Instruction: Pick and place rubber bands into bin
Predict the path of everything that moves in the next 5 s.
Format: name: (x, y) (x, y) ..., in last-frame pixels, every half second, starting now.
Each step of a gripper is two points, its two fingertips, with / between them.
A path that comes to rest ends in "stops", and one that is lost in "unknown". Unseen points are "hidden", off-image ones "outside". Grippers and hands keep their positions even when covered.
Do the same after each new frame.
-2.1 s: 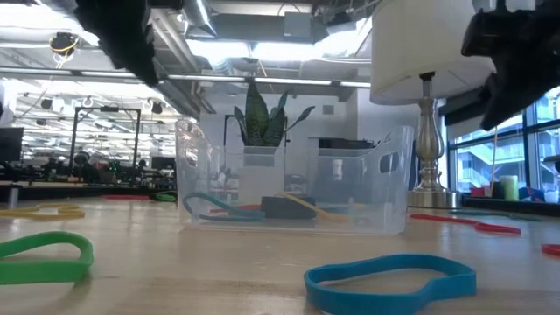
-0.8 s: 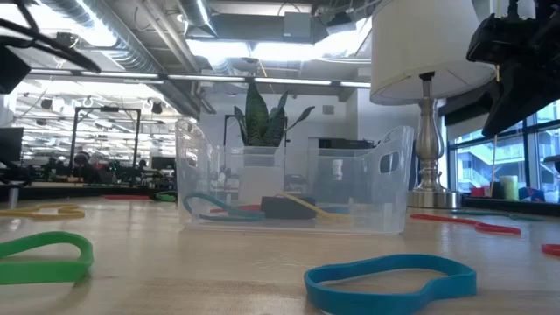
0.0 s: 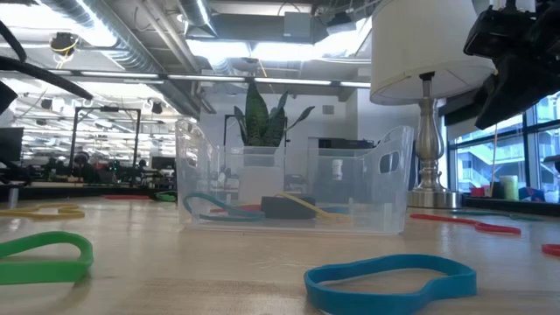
yellow rubber band: hidden hidden (5, 112) (189, 78) (253, 85) (226, 114) (218, 149) (220, 162) (223, 176) (227, 186) (230, 194)
robot's left gripper: outside outside (40, 13)/(41, 13) outside (264, 3)/(264, 2) (250, 65)/(250, 65) (227, 113)/(227, 113) (234, 151)/(234, 151) (236, 180)/(236, 180) (233, 181)/(236, 182) (225, 127)/(235, 125)
robot's right gripper: (481, 126)/(480, 127) (480, 125)/(479, 126) (478, 122)/(477, 123) (476, 120)/(474, 121) (474, 118)/(473, 119) (474, 118)/(473, 119) (472, 115)/(471, 116) stops

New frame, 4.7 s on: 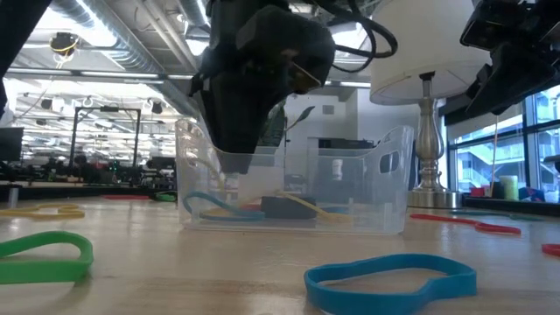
red rubber band: (466, 224) (466, 224) (466, 224) (466, 224) (466, 224) (466, 224) (466, 224) (466, 224) (465, 224) (449, 188) (394, 86)
robot's left gripper: (230, 173)/(238, 174) (230, 85)/(237, 82) (211, 51)/(211, 51) (169, 98)/(169, 98) (177, 71)/(177, 71) (179, 71)/(179, 71) (181, 73)/(181, 73) (181, 73)/(181, 73) (181, 73)/(181, 73) (181, 73)/(181, 73) (181, 81)/(181, 81)
robot's right gripper: (471, 113)/(470, 114) (470, 113)/(469, 114) (452, 104)/(452, 105) (467, 116)/(467, 116) outside outside (492, 160)/(495, 163) (429, 192)/(439, 192) (425, 230)/(431, 229) (428, 153)/(428, 153) (384, 37)/(384, 37)

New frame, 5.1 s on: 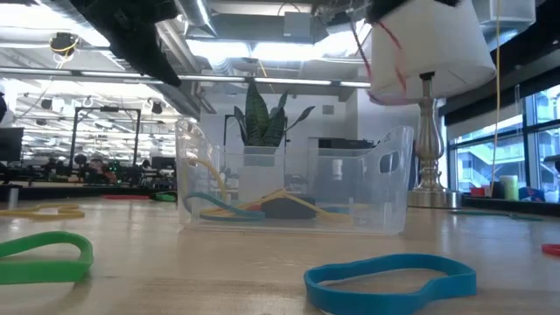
red rubber band: (382, 63) (368, 108) (356, 153) (358, 179) (347, 206) (344, 214) stops
robot's left gripper: (179, 85)/(179, 85) (177, 89)/(177, 89) (176, 90)/(176, 90) (176, 89)/(176, 89) (176, 89)/(176, 89) (176, 89)/(176, 89) (186, 80)/(186, 80) (197, 72)/(197, 72) (176, 119)/(182, 116) (163, 159)/(170, 158) (161, 186)/(170, 186)
robot's right gripper: (367, 23)/(367, 23) (332, 49)/(332, 49) (350, 104)/(350, 104) (362, 139)/(363, 140) (367, 139)/(375, 144) (363, 97)/(370, 107) (416, 52)/(416, 54) (468, 123)/(468, 123) (435, 148)/(435, 148) (425, 145)/(425, 146) (422, 146)/(422, 146)

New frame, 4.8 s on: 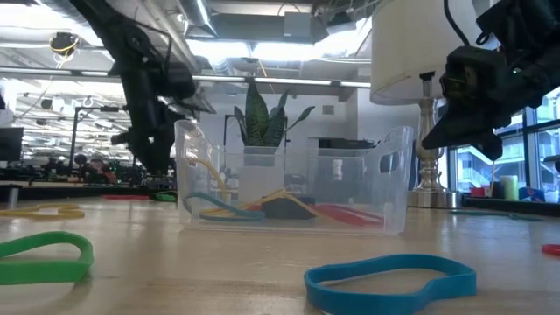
green rubber band: (166, 197) (164, 192) (165, 175) (190, 121) (232, 114) (256, 155) (255, 202) stops
robot's left gripper: (156, 175)/(165, 174) (159, 201)/(168, 202) (165, 172)/(166, 172) (192, 113)/(192, 113) (255, 106)/(255, 106) (261, 151)/(261, 151) (255, 152)/(257, 147) (259, 107)/(259, 106) (221, 80)/(221, 80) (181, 70)/(181, 70) (162, 82)/(162, 82)

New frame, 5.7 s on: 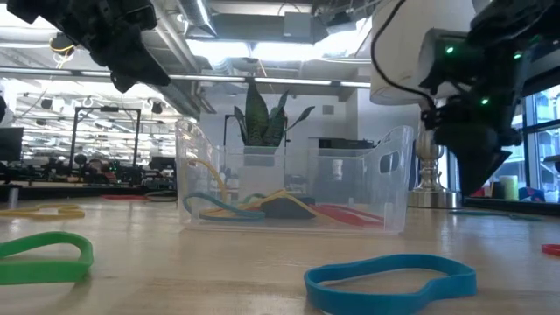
dark teal rubber band: (497, 215) (497, 215) (497, 215) (496, 215) (496, 215) (496, 214) (494, 215) (493, 215) (491, 215) (487, 215) (483, 215)
robot's right gripper: (464, 196)/(472, 194) (452, 205)/(465, 203) (462, 221)/(464, 221) (457, 180)/(457, 180) (449, 200)/(455, 199) (452, 221)/(456, 220) (444, 212)/(444, 212) (437, 209)/(444, 209) (443, 219)/(445, 219) (418, 193)/(418, 193) (416, 174)/(417, 174)

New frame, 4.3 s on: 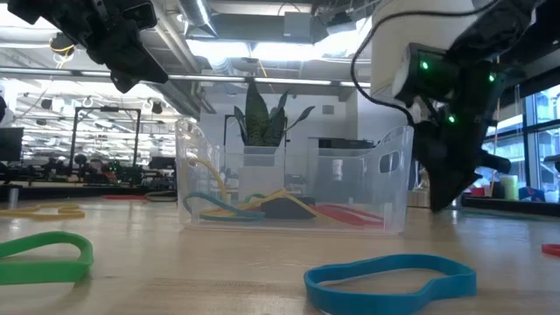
dark teal rubber band: (488, 214) (485, 215) (482, 215) (481, 213) (465, 204) (391, 189) (316, 174) (265, 174) (262, 185) (259, 197) (257, 206)
robot's left gripper: (166, 80)/(166, 79) (166, 80)/(166, 80) (166, 80)/(166, 79) (167, 79)/(167, 79) (168, 77)/(168, 77) (168, 79)/(168, 79) (160, 89)/(160, 89) (154, 88)/(154, 88) (154, 88)/(154, 88) (157, 90)/(157, 89) (161, 132)/(160, 126)
robot's right gripper: (434, 213)/(435, 213) (406, 164)/(406, 164) (416, 200)/(422, 200) (441, 225)/(444, 225) (441, 174)/(441, 173) (380, 52)/(380, 52) (284, 49)/(284, 49) (254, 134)/(254, 134) (247, 145)/(254, 146) (328, 85)/(332, 85) (469, 95)/(469, 95)

